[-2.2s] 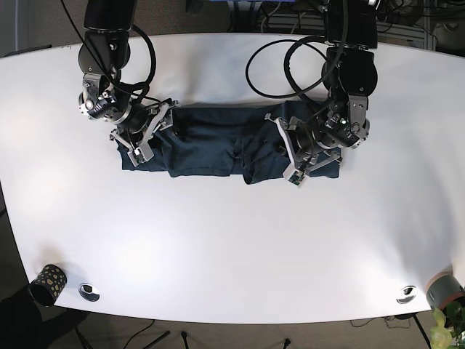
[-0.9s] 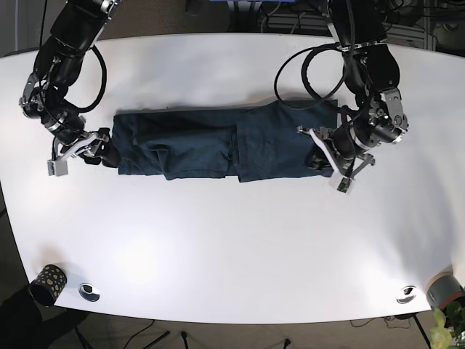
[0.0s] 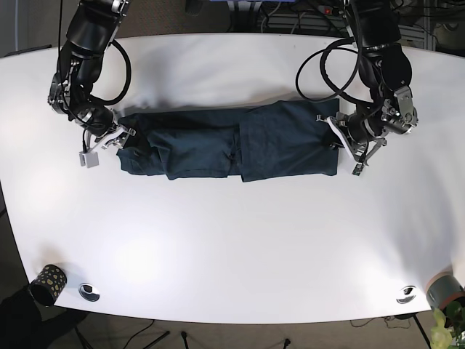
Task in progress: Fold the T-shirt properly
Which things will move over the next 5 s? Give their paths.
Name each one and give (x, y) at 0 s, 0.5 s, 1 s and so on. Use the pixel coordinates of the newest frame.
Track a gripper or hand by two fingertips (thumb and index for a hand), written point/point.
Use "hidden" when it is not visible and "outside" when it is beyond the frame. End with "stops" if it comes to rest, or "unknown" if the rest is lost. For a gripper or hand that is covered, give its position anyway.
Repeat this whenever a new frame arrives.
dark blue T-shirt: (232, 142) (235, 142) (218, 147) (220, 149) (224, 148) (223, 148) (226, 146) (228, 145) (229, 146) (228, 147) (231, 148)
robot's left gripper: (332, 148)/(329, 147) (333, 148)/(330, 147) (312, 154)/(310, 153) (269, 151)/(267, 150) (268, 151)/(265, 150) (268, 150)/(265, 150) (277, 154)/(275, 153) (330, 168)/(327, 167) (278, 182)/(276, 180) (235, 172)/(232, 169) (271, 149)/(268, 147)
robot's right gripper: (147, 154)/(133, 150) (138, 149)/(135, 149) (126, 160)/(122, 161) (181, 163)/(178, 165) (232, 164)/(229, 166) (255, 156)/(239, 166) (248, 157)/(228, 172) (228, 140)/(215, 148) (211, 156)/(206, 159) (183, 181)/(178, 183) (184, 173)/(179, 174)

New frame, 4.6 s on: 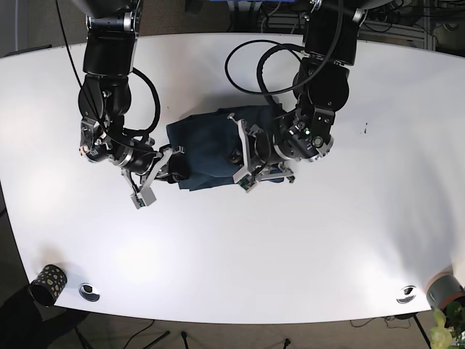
dark blue T-shirt: (227, 147) (232, 148) (239, 150) (246, 151) (261, 151) (281, 150) (301, 149) (354, 146) (406, 143) (459, 140) (461, 135)
robot's left gripper: (238, 163)/(235, 161) (280, 152)/(278, 150) (298, 171)/(295, 169) (285, 131)/(283, 129) (301, 167)/(299, 165) (323, 203)/(320, 201) (316, 197)/(293, 187) (312, 164)/(291, 154) (403, 164)/(384, 159) outside/(456, 143) outside/(457, 149)
robot's right gripper: (183, 178)/(178, 179) (183, 173)/(178, 174) (183, 192)/(177, 195) (205, 193)/(199, 195) (201, 162)/(196, 165) (253, 128)/(249, 132) (245, 138)/(240, 142) (224, 146)/(219, 149) (225, 146)/(220, 149) (222, 146)/(216, 150) (203, 150)/(197, 154)

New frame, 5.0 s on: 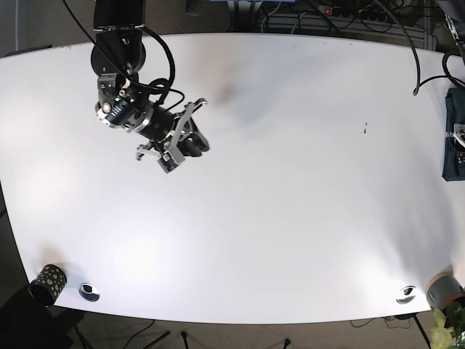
black T-shirt with colourful print: hidden hidden hidden hidden hidden hidden hidden hidden hidden (250, 234) (241, 186)
hand on the left: outside outside outside outside outside outside outside outside outside (174, 324)/(178, 319) (145, 305)/(147, 299)
robot's left gripper: outside/(457, 149) (439, 196)/(419, 192) (396, 183)/(373, 181) (369, 118)/(344, 115) (343, 48)/(318, 46) (329, 3)/(305, 1) outside outside (345, 8)/(321, 5) (349, 47)/(324, 44) (349, 74)/(324, 72)
robot's right gripper: (203, 150)/(197, 154) (167, 173)/(160, 177) (134, 175)/(127, 177) (130, 125)/(123, 126) (129, 59)/(123, 60) (132, 6)/(126, 7) outside outside outside (125, 33)/(118, 35) (129, 68)/(121, 70)

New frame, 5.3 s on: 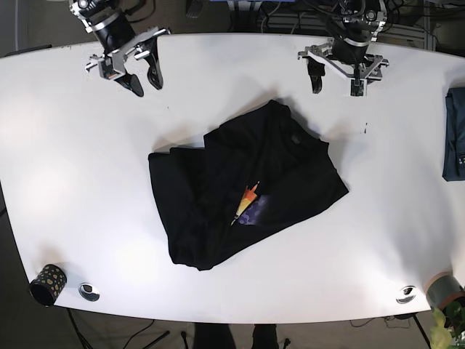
dark blue T-shirt: (461, 135) (461, 135) (461, 135) (445, 169) (398, 276) hidden hidden hidden hidden hidden hidden
black T-shirt with colourful print: (241, 186) (241, 186) (241, 186) (241, 186) (241, 187) (241, 190) (240, 195) (242, 204) (246, 217) (250, 230) (250, 233)
hand on the right: outside (402, 270)/(413, 264) (435, 199)/(444, 192) (430, 190)/(440, 180) outside outside outside outside outside outside outside
robot's left gripper: (352, 90)/(320, 87) (370, 112)/(334, 109) (434, 106)/(400, 111) (438, 102)/(404, 108) (436, 99)/(402, 104) (434, 98)/(401, 104) (428, 107)/(394, 112) (402, 129)/(366, 130) (320, 154)/(283, 143) (258, 154)/(226, 136) (246, 149)/(219, 130)
robot's right gripper: (154, 90)/(139, 96) (210, 108)/(190, 121) (248, 109)/(236, 131) (264, 106)/(257, 128) (268, 109)/(263, 131) (265, 129)/(264, 132) (267, 174)/(266, 177) (274, 314)/(273, 318) outside outside outside

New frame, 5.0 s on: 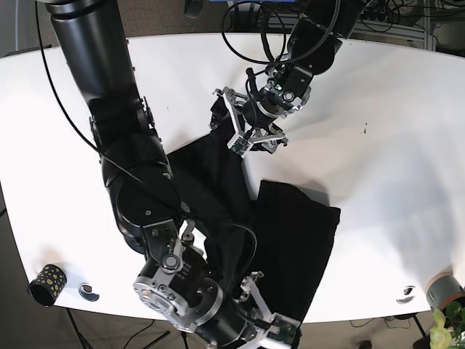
black T-shirt with colourful print: (250, 233) (248, 244) (269, 240) (271, 227) (274, 214) (276, 185) (282, 161) (285, 142) (285, 132) stops
robot's left gripper: (246, 149)/(219, 130) (283, 158)/(281, 157) (376, 221)/(374, 220) (432, 263)/(430, 263) (443, 211)/(442, 211) (452, 164)/(450, 164) outside outside outside outside outside
robot's right gripper: outside outside outside outside (120, 272)/(117, 273) (128, 187)/(126, 188) (139, 143)/(137, 144) (148, 107)/(146, 108) (151, 85)/(140, 88) (152, 104)/(129, 112) (153, 100)/(130, 109)

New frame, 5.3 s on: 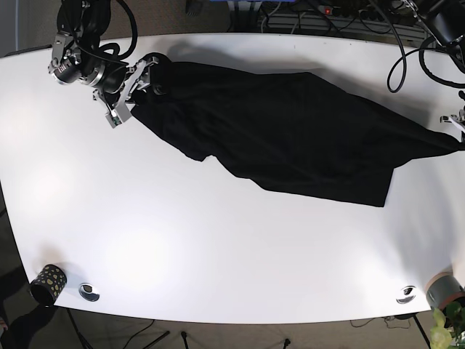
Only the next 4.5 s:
black T-shirt with colourful print: (286, 132) (286, 132) (287, 132) (289, 132) (289, 132) (289, 132) (300, 157) (318, 200) (336, 242) (294, 295)
robot's left gripper: outside outside/(458, 144) (441, 168)/(417, 161) (399, 197)/(377, 195) (398, 195)/(377, 196) (369, 196)/(349, 193) (365, 193)/(365, 193) (409, 229)/(408, 229) outside outside
robot's right gripper: (165, 93)/(145, 101) (153, 100)/(152, 100) (155, 105)/(153, 105) (155, 109)/(153, 110) (154, 109)/(153, 110) (158, 109)/(157, 110) (157, 118)/(155, 119) (139, 191)/(138, 191) (116, 291)/(115, 291) (109, 332)/(107, 333)

